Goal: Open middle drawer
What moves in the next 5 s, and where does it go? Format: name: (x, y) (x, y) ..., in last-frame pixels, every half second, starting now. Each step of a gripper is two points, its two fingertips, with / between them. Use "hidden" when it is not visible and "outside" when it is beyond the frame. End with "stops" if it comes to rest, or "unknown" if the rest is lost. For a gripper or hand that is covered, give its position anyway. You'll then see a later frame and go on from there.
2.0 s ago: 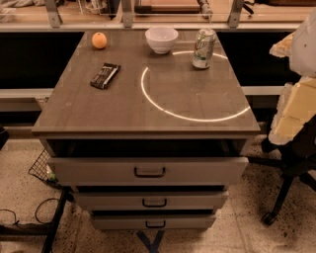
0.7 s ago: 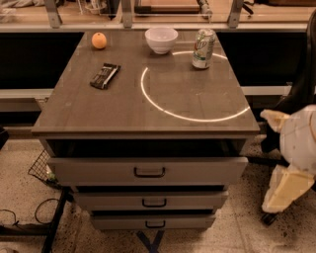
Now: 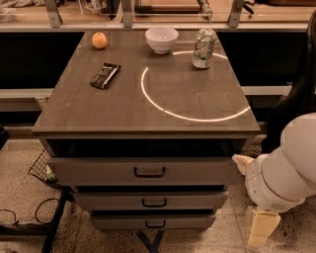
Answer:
robot gripper: (234, 157)/(253, 245) (227, 162)/(245, 247) (206, 178)/(221, 251) (181, 198)/(196, 251) (160, 207)/(175, 251) (160, 205)/(173, 251) (157, 206)/(172, 251) (155, 203)/(170, 251) (151, 200)/(165, 251) (148, 197)/(161, 251) (149, 197)/(157, 251)

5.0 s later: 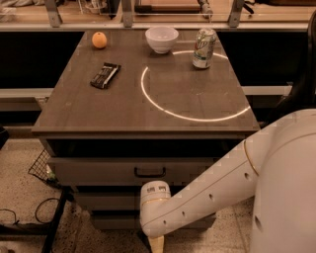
grey drawer with black handle: (152, 199) (152, 199) (152, 199) (151, 200) (151, 203) (151, 205) (151, 208) (151, 208) (151, 210) (151, 211) (151, 213)
robot gripper: (149, 197)/(157, 251) (150, 198)/(158, 251) (151, 198)/(159, 251) (152, 200)/(158, 247) (153, 206)/(157, 230) (154, 211)/(155, 219) (154, 215)/(155, 221) (154, 217)/(155, 223) (154, 222)/(155, 227) (153, 226)/(154, 231) (153, 229)/(154, 234)

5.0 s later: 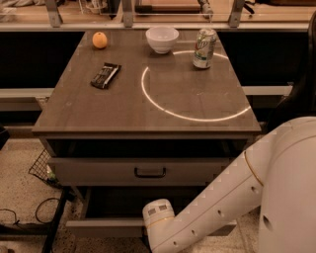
robot gripper: (153, 229)/(154, 234) (152, 231)/(153, 236) (153, 232)/(154, 237) (155, 234)/(156, 239) (160, 233)/(161, 238) (168, 229)/(169, 234) (179, 223)/(180, 228) (190, 216)/(191, 221) (197, 210)/(197, 215) (193, 208)/(194, 213) (193, 209)/(194, 213)

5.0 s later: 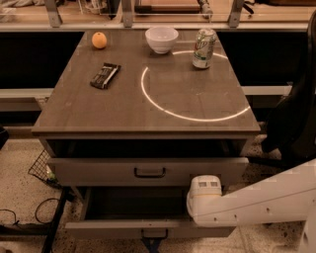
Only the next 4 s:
grey drawer with black handle: (151, 214) (151, 215) (151, 216) (151, 222) (151, 228) (151, 232) stops
robot gripper: (193, 209)/(194, 213) (197, 213)/(198, 218) (202, 219)/(204, 224) (205, 233)/(206, 238) (208, 245)/(210, 248) (210, 251)/(212, 251) stops

